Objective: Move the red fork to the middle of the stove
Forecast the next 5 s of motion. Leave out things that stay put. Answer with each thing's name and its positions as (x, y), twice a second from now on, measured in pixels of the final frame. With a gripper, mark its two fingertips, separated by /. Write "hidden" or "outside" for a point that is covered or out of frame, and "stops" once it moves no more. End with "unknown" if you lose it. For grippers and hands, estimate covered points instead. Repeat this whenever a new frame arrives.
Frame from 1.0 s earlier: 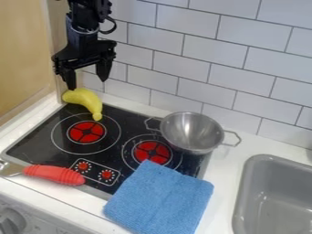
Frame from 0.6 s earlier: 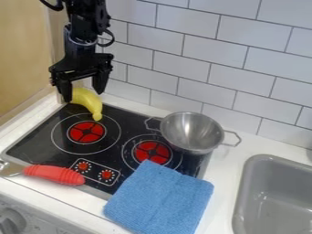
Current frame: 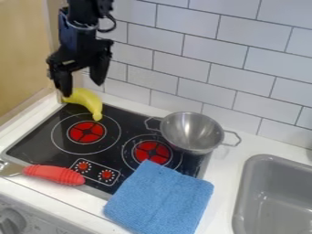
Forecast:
red-handled fork: (44, 173) (44, 173) (44, 173) (44, 173) (44, 172) (43, 170) (42, 167) (41, 164) (48, 149) (68, 118) (87, 114)
black robot gripper: (67, 97)/(98, 85) (57, 127)/(94, 115) (50, 170)/(86, 148) (41, 187)/(73, 167) (40, 184)/(72, 165) (38, 181)/(67, 164) (34, 177)/(61, 162) (30, 174)/(55, 161) (36, 158)/(59, 149) (56, 123)/(81, 122) (76, 118)/(100, 120)

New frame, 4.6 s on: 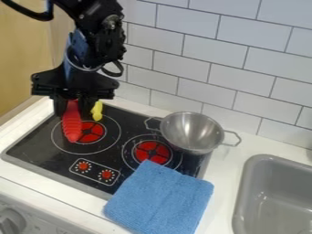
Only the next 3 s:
red-handled fork: (72, 111) (91, 115) (110, 119) (129, 123) (134, 124) stops
silver metal pot: (192, 132) (193, 133) (194, 133) (195, 133) (197, 134) (200, 135) (203, 136)
black robot gripper: (59, 116)/(85, 117) (80, 118)/(104, 120) (100, 120)/(123, 124) (120, 122)/(142, 127) (120, 117)/(145, 125) (116, 111)/(145, 121) (112, 105)/(144, 118)

